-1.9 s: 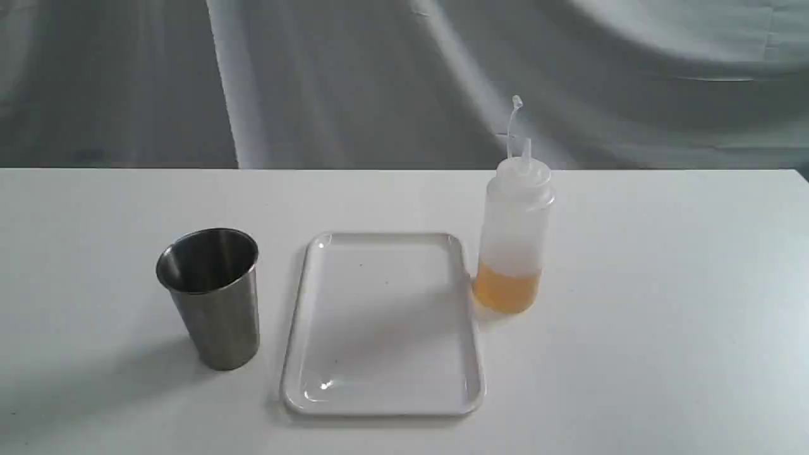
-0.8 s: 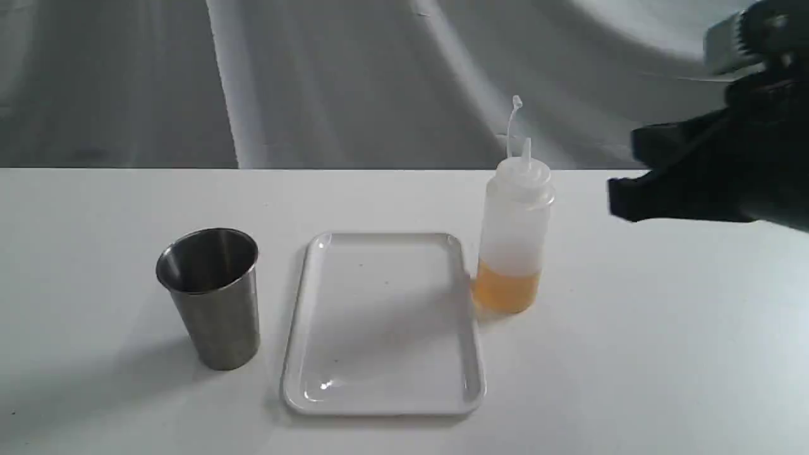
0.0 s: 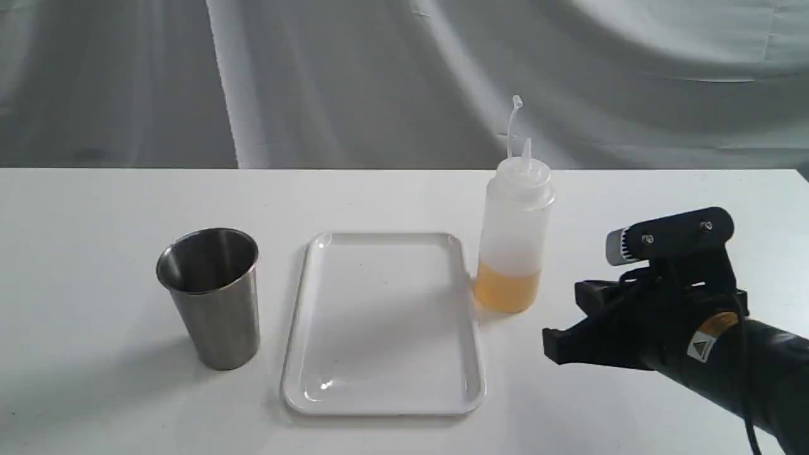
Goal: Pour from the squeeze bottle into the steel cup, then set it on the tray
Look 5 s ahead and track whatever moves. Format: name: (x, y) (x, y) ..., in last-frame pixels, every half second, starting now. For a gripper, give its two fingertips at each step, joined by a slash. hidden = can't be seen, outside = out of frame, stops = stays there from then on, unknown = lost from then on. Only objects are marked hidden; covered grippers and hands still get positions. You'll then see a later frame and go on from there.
translucent squeeze bottle with amber liquid: (514, 236) (514, 236) (514, 236) (514, 236) (514, 237) (514, 233) (520, 211) (531, 182) (488, 95) (377, 94) (347, 121)
robot's right gripper: (584, 293)/(587, 293) (543, 304)/(626, 284) (529, 308)/(615, 288) (493, 264)/(572, 250) (471, 252)/(544, 241) (480, 249)/(542, 243) (484, 234)/(543, 228) (495, 203)/(559, 192) (485, 84)/(557, 58) (337, 122)/(402, 77) (274, 208)/(326, 151)

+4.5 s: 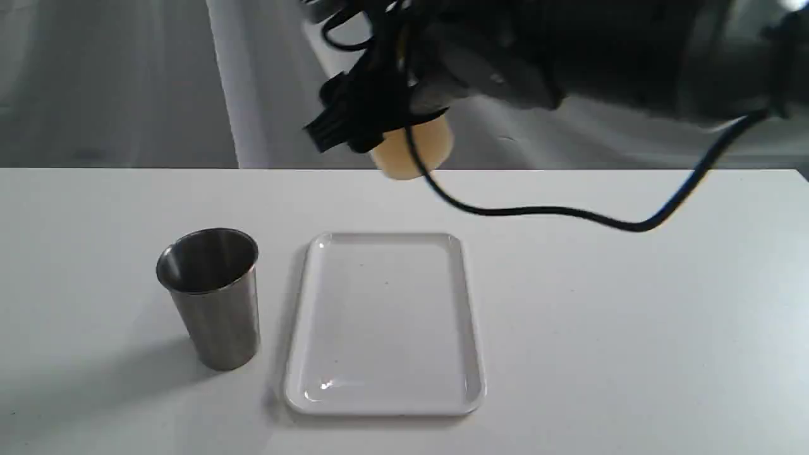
translucent squeeze bottle with amber liquid: (377, 94) (347, 121) (316, 148) (301, 172) (307, 185) (320, 177) (331, 163) (331, 173) (331, 176) (329, 168) (328, 159)
robot's right gripper: (337, 122)/(402, 77) (274, 208)/(326, 151) (284, 207)/(334, 149) (326, 196)/(364, 132) (323, 225)/(346, 159) (363, 201)/(377, 134) (348, 193)/(353, 123) (356, 196)/(351, 125) (362, 208)/(346, 139) (361, 194)/(339, 126) (361, 183)/(331, 116)

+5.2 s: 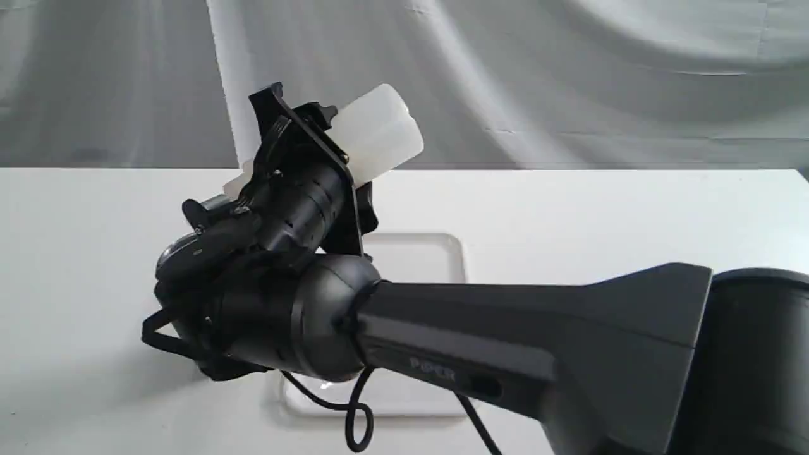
translucent squeeze bottle with amber liquid: (327, 155) (325, 149) (322, 142) (320, 138) (319, 134) (320, 141) (321, 150) (329, 154) (344, 97) hidden hidden
robot's right gripper: (361, 177)/(328, 111) (359, 166)/(320, 102) (356, 157)/(315, 94) (356, 152)/(311, 91) (354, 146)/(308, 86) (352, 149)/(312, 86) (346, 176)/(340, 106) (336, 183)/(369, 124) (339, 126)/(392, 75) (349, 67)/(417, 18) (297, 9)/outside

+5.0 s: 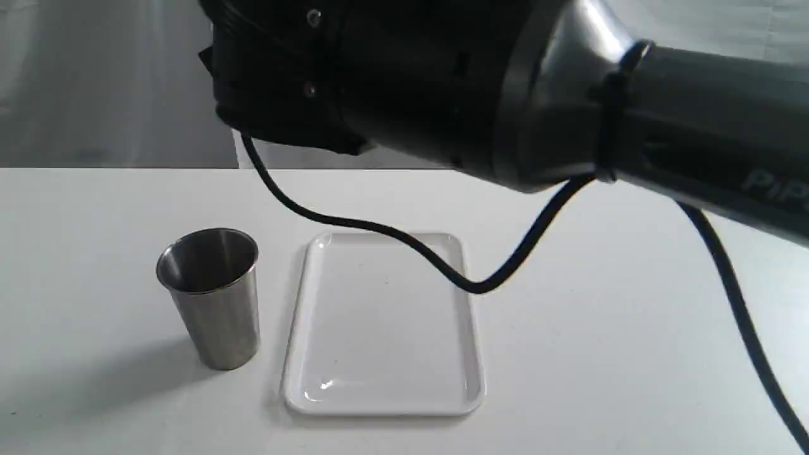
translucent squeeze bottle with amber liquid: hidden (377, 13) (415, 76) (405, 139) (396, 202) (387, 235) (385, 252) (381, 255) (372, 246) (373, 259) (373, 259)
robot's right gripper: (297, 9)/outside (324, 9)/outside (371, 82)/(444, 76) (371, 183)/(437, 175) (359, 250)/(416, 223) (354, 268)/(408, 237) (352, 275)/(405, 243) (353, 291)/(404, 259) (340, 274)/(391, 244) (346, 286)/(397, 256) (347, 287)/(397, 257)

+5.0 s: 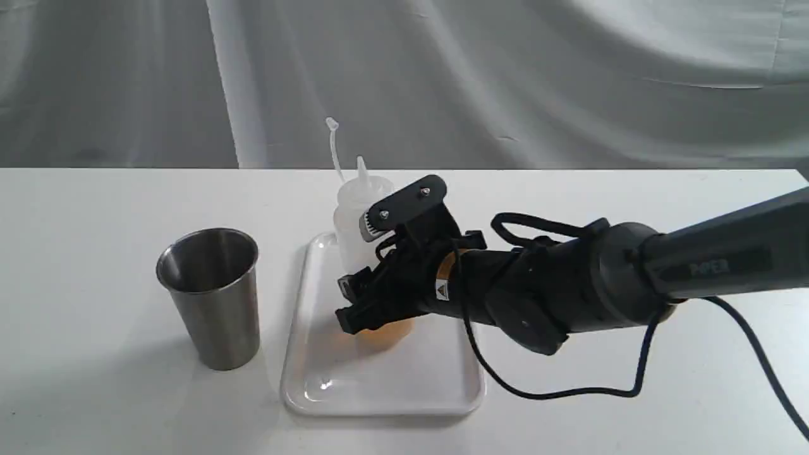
robot's right gripper: (347, 287)/(397, 257) (341, 288)/(401, 252) (331, 259)/(410, 218) (347, 186)/(441, 142) (449, 185)/(554, 131) (616, 134)/(618, 133) (634, 141)/(634, 141) (781, 121)/(781, 121) outside outside outside

